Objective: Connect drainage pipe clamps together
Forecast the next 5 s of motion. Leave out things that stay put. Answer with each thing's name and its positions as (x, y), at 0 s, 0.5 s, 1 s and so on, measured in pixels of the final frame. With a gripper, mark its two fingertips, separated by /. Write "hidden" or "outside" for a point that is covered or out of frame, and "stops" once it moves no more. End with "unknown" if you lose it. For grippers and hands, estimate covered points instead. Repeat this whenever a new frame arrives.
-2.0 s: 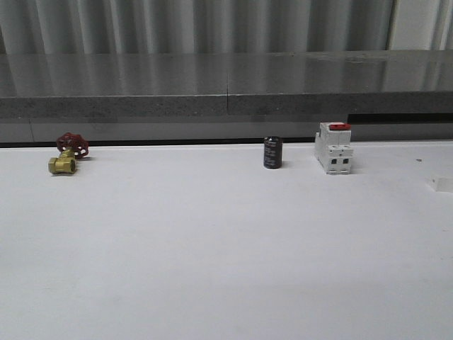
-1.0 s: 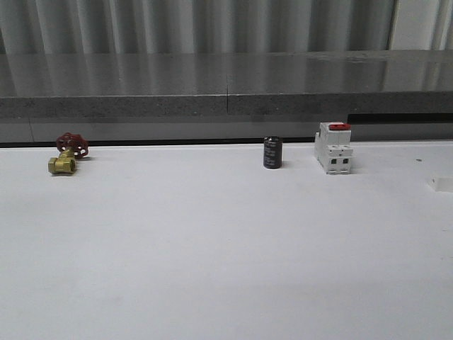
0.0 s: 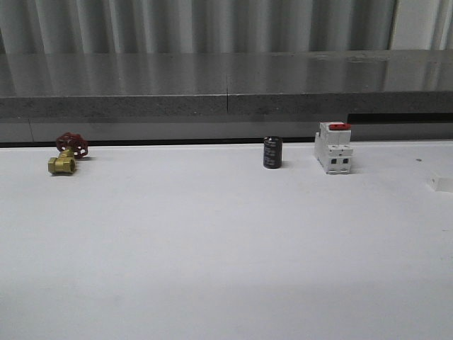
white half-ring pipe clamp: hidden hidden hidden hidden hidden hidden (105, 163) (128, 182) (142, 205) (143, 213) (143, 216)
robot's left gripper: outside outside outside outside outside outside (17, 158)/(30, 156) (109, 201)/(121, 200) (113, 209)/(125, 208) (105, 218)/(130, 216) (85, 170)/(132, 169)

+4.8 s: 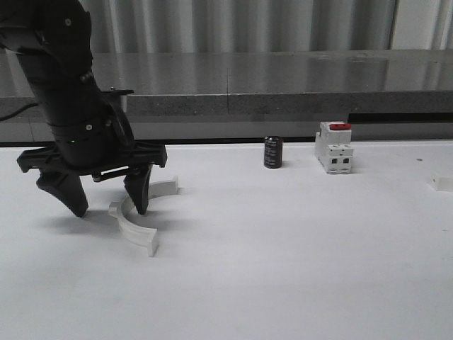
white half-ring pipe clamp: (443, 183) (443, 183) (443, 183) (443, 183) (443, 183) (443, 183) (443, 183) (443, 183) (443, 183) (443, 183) (431, 174)
robot's left gripper: (92, 212)/(137, 210) (21, 101)/(75, 98) outside outside outside stops

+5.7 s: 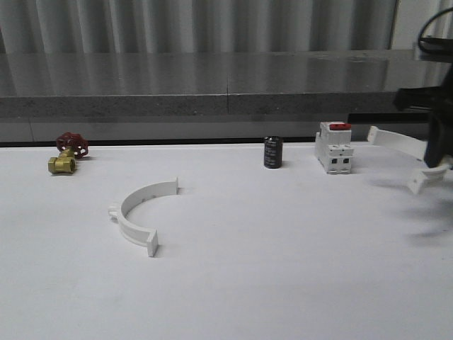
white half-ring pipe clamp: (413, 159) (286, 161) (214, 198) (202, 210) (197, 212) (191, 213) stops
robot's right gripper: (439, 165)/outside (301, 160)/(318, 161) (230, 195)/(246, 196) (219, 208)/(235, 208) (215, 208)/(230, 208) (211, 208)/(227, 208) (209, 212)/(228, 212) (197, 199)/(231, 199) (287, 96)/(322, 94) outside outside

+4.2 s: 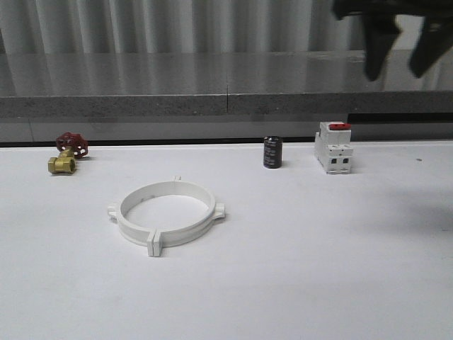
robot's right gripper: (383, 71)/(425, 69) outside outside outside outside outside outside outside stops

